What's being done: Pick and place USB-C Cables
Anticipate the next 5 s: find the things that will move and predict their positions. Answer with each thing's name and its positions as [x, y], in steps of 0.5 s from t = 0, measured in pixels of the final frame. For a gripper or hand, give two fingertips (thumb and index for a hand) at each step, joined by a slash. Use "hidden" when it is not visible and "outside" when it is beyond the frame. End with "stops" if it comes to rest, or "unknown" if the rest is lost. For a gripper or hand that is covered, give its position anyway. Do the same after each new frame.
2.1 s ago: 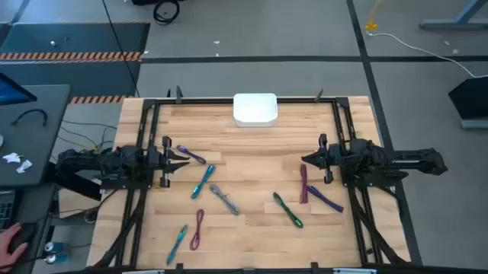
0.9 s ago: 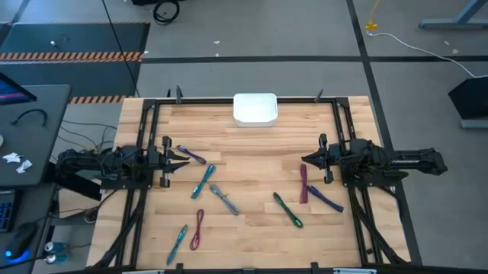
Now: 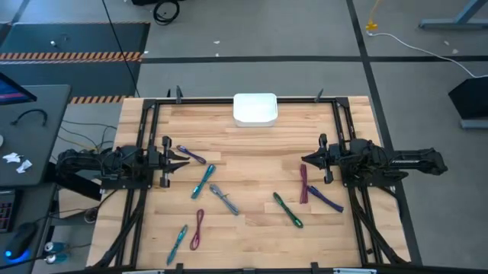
robot's right gripper: [302, 159]/[302, 158] [310, 145]/[310, 144] [318, 134]/[318, 133] [294, 135]/[295, 135] [272, 125]/[272, 124] [267, 130]/[267, 129] [261, 136]/[262, 135] [261, 133]/[261, 132] [264, 131]/[265, 130] [260, 143]/[260, 142] [298, 170]/[299, 169]

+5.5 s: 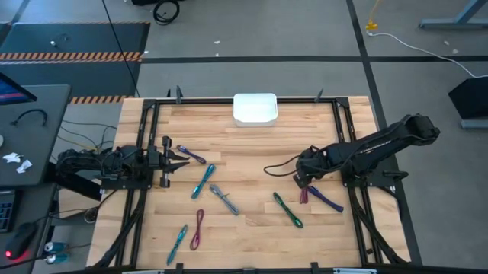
maroon bundled cable: [303, 183] [304, 183] [301, 181] [262, 136] [260, 124] [258, 111] stops
navy bundled cable: [325, 199] [325, 199] [331, 198] [332, 197] [332, 197] [332, 197] [332, 197] [332, 197] [332, 197] [332, 197] [319, 181]
robot's right gripper: [302, 179]/[312, 173] [298, 177]/[309, 173] [293, 171]/[294, 170] [257, 126]/[257, 125] [244, 100]/[244, 99] [248, 109]/[249, 108] [248, 105]/[248, 99] [256, 143]/[257, 138] [286, 189]/[287, 185] [327, 195]/[336, 186] [326, 195]/[331, 190]

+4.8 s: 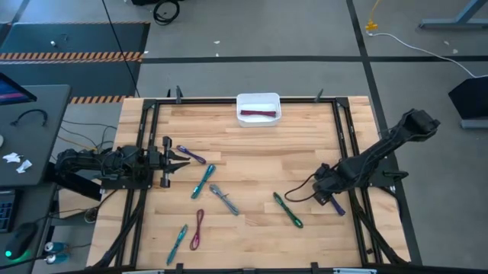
navy bundled cable: [332, 197] [301, 157] [269, 118] [257, 103] stops
hand on the right: outside outside outside [287, 264]/[288, 251] [281, 255]/[283, 240] outside outside outside outside outside outside
robot's right gripper: [325, 197]/[334, 189] [307, 187]/[308, 186] [259, 118]/[259, 117] [251, 104]/[251, 103] [253, 103]/[253, 98] [249, 139]/[249, 136] [264, 188]/[263, 185] [277, 199]/[275, 190] [286, 199]/[289, 190] [284, 209]/[288, 200] [286, 207]/[287, 205]

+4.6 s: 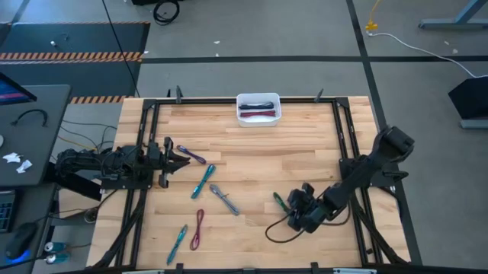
green bundled cable: [288, 210] [289, 205] [262, 145] [257, 103] [257, 109] stops
purple bundled cable: [191, 155] [191, 155] [191, 155] [191, 155] [191, 155] [191, 155] [192, 155] [192, 156] [206, 153] [227, 158] [236, 162]
hand on the right: outside outside outside [290, 260]/[290, 247] [280, 249]/[280, 235] outside outside outside outside outside outside
robot's left gripper: [190, 160]/[190, 163] [190, 160]/[190, 162] [190, 160]/[190, 162] [189, 159]/[189, 161] [190, 154]/[191, 155] [191, 141]/[192, 146] [196, 149]/[196, 161] [192, 154]/[190, 160] [203, 155]/[203, 156] [241, 159]/[241, 161] [244, 163]/[244, 165]
robot's right gripper: [285, 210]/[288, 201] [286, 204]/[286, 203] [257, 137]/[257, 136] [254, 103]/[255, 102] [251, 104]/[251, 99] [251, 151]/[250, 146] [257, 175]/[256, 169] [260, 181]/[258, 175] [265, 178]/[264, 173] [252, 164]/[251, 155] [242, 167]/[241, 159]

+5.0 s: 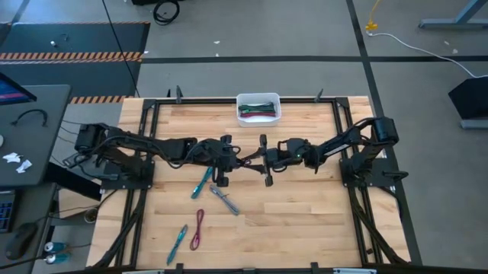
purple bundled cable: [236, 162] [256, 123] [256, 112] [257, 115] [258, 118] stops
teal bundled cable: [203, 182] [203, 182] [203, 182] [203, 182] [203, 182] [207, 183] [211, 184] [211, 184] [211, 184] [206, 175] [207, 166]
robot's left gripper: [244, 163]/[244, 165] [221, 160]/[222, 168] [207, 170]/[209, 176] [193, 175]/[196, 181] [192, 169]/[196, 174] [197, 170]/[206, 179] [206, 171]/[213, 178] [205, 184]/[210, 194] [202, 190]/[207, 197] [199, 186]/[200, 188] [201, 171]/[202, 173]
robot's right gripper: [242, 166]/[241, 160] [249, 120]/[249, 119] [253, 104]/[253, 103] [250, 104]/[251, 98] [255, 120]/[256, 115] [265, 149]/[266, 143] [266, 157]/[266, 151] [266, 157]/[266, 151] [266, 157]/[266, 151] [267, 163]/[266, 157] [253, 164]/[252, 158]

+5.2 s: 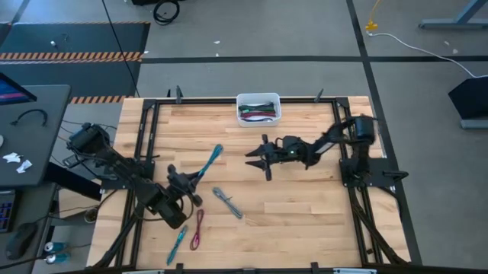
teal bundled cable: [209, 163] [211, 164] [213, 165] [214, 161] [246, 102] [250, 105] [254, 109] [258, 111] stops
hand on the right: outside outside outside outside outside outside outside [280, 258]/[283, 244] [279, 256]/[281, 241] [277, 262]/[280, 249] [276, 272]/[279, 261]
robot's left gripper: [203, 172]/[204, 173] [208, 173]/[209, 174] [208, 173]/[209, 174] [207, 173]/[210, 176] [205, 172]/[211, 182] stops
robot's right gripper: [245, 163]/[245, 156] [223, 172]/[219, 161] [217, 167]/[214, 161] [216, 154]/[216, 153] [239, 108]/[239, 107] [257, 96]/[257, 95] [256, 103]/[256, 102] [256, 107]/[256, 106] [255, 108]/[255, 103] [252, 101]/[253, 95] [241, 103]/[241, 97]

